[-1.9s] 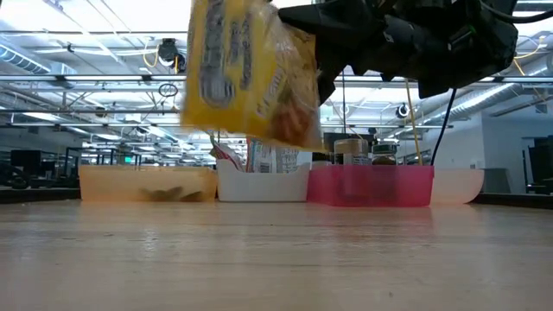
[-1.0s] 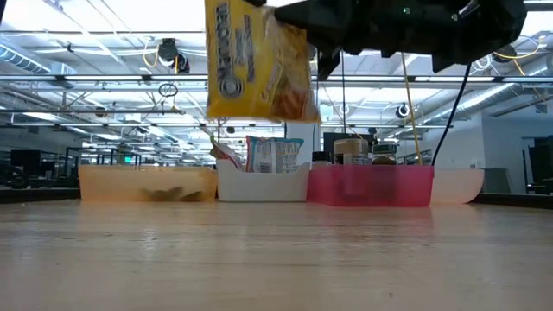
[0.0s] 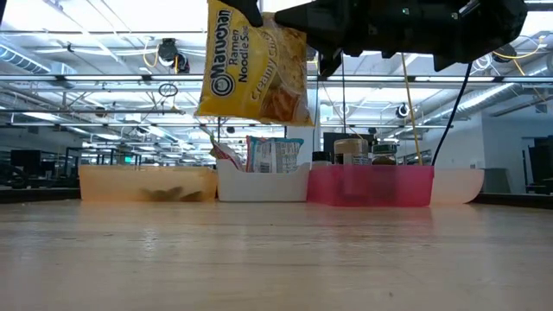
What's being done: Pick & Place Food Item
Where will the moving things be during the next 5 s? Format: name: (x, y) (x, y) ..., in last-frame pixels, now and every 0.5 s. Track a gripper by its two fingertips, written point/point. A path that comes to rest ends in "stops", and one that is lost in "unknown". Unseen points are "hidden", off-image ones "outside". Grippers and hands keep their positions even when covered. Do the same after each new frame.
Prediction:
yellow ramen noodle packet: (257, 62) (252, 83) (241, 91) (260, 88) (269, 103) (272, 130) (274, 153) (274, 157) stops
robot's left gripper: (257, 32)/(257, 31) (250, 47)/(250, 47) (246, 62)/(246, 62) (259, 62)/(259, 62) (269, 88)/(269, 88) (272, 109)/(272, 109) (277, 134)/(277, 134) (277, 141)/(277, 141) (276, 146)/(276, 146) (279, 146)/(279, 145) (275, 111)/(277, 109)
robot's right gripper: (275, 26)/(275, 26) (276, 19)/(274, 29) (287, 41)/(285, 59) (335, 73)/(334, 86) (351, 86)/(349, 101) (351, 87)/(349, 102) (355, 84)/(351, 101) (355, 85)/(351, 102) (355, 85)/(351, 102) (356, 89)/(352, 106) (356, 90)/(352, 106)

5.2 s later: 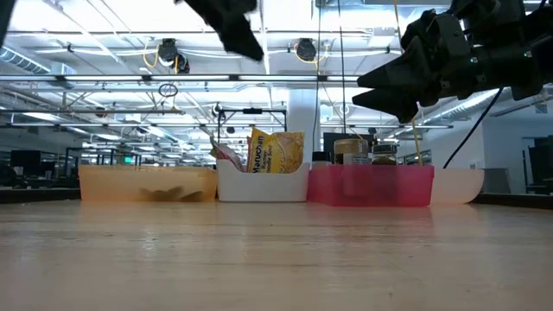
robot's left gripper: (266, 72)/(268, 69) outside outside (208, 20)/(190, 0) (232, 52)/(216, 34) (253, 23)/outside outside outside outside outside outside
robot's right gripper: (356, 90)/(352, 106) (356, 90)/(352, 107) (357, 94)/(353, 110) (356, 92)/(353, 109) (359, 75)/(352, 97) (494, 43)/(448, 98) outside outside outside outside outside

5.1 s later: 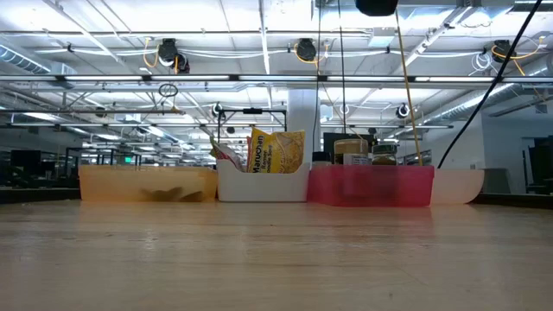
orange and brown food pouch: hidden hidden (544, 147) (516, 180) (504, 186) (512, 216) (516, 214) (516, 214) (516, 214) (517, 215) (526, 217)
robot's left gripper: outside outside (483, 79)/(548, 36) (453, 134)/(499, 115) (437, 113)/(457, 104) (423, 147)/(424, 146) (387, 174)/(388, 174) (381, 185)/(391, 178) (388, 203)/(413, 182) (422, 219)/(453, 189) (443, 231)/(485, 198)
robot's right gripper: outside outside (519, 132)/(519, 132) (465, 146)/(465, 146) (449, 150)/(449, 150) (434, 142)/(433, 142) (420, 142)/(419, 142) (492, 163)/(461, 176) (527, 197)/(478, 208) (531, 200)/(483, 208) (551, 186)/(495, 197)

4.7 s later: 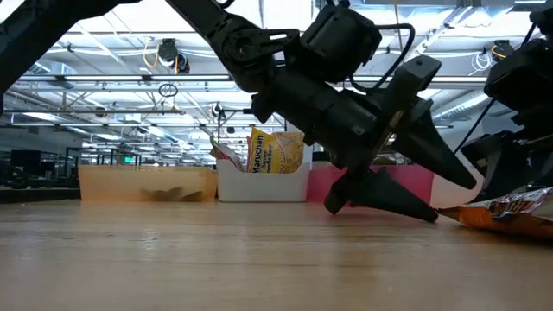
orange and brown food pouch: (518, 215) (531, 218) (541, 199) (548, 181) (538, 168) (500, 160) (462, 152) (423, 127) (380, 63) (363, 109) (365, 148)
robot's left gripper: (431, 224)/(466, 192) (448, 234)/(483, 211) (468, 232)/(469, 231) (504, 156)/(504, 156) (499, 140)/(499, 140) (497, 134)/(503, 130) (457, 42)/(466, 19) outside outside outside (270, 12)/(272, 5)
robot's right gripper: (540, 194)/(488, 204) outside/(497, 188) (540, 163)/(485, 177) (540, 159)/(484, 174) outside/(516, 177) (522, 169)/(521, 170) (498, 167)/(498, 167) (433, 104)/(433, 104) (387, 34)/(387, 34) (358, 90)/(358, 90) (366, 123)/(366, 123)

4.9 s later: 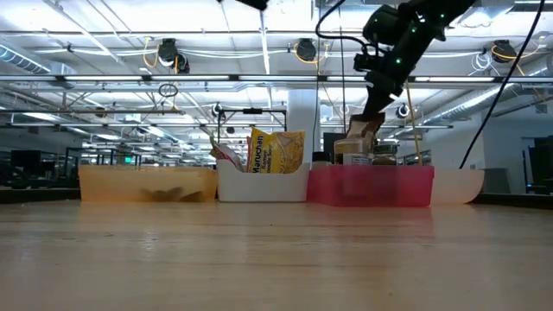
orange and brown food pouch: (362, 145) (379, 159) (389, 168) stops
robot's left gripper: (265, 2)/outside (279, 54)/(281, 47) (290, 45)/(292, 34) (280, 10)/outside outside outside outside outside (21, 36)/outside outside outside
robot's right gripper: (363, 122)/(363, 122) (378, 134)/(378, 134) (387, 155)/(387, 155) (386, 150)/(387, 149) (392, 91)/(397, 93) (425, 18)/(422, 30) (412, 43)/(403, 57) (414, 35)/(397, 52) (415, 31)/(392, 52) outside/(350, 16) outside/(334, 28)

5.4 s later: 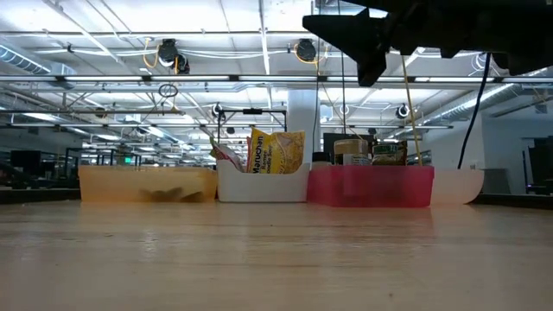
clear jar of brown spice: hidden hidden hidden hidden hidden hidden hidden hidden (105, 19) (169, 18) (228, 8)
robot's left gripper: outside outside outside outside outside outside outside outside (89, 79)/(48, 49) (180, 52)/(155, 1) (236, 46)/outside
robot's right gripper: (312, 0)/(305, 32) (299, 36)/(294, 66) (299, 40)/(294, 70) (299, 48)/(295, 77) (300, 50)/(295, 79) (300, 52)/(295, 80) (300, 52)/(295, 80) (300, 42)/(294, 68) (266, 7)/(262, 25) outside outside/(284, 3)

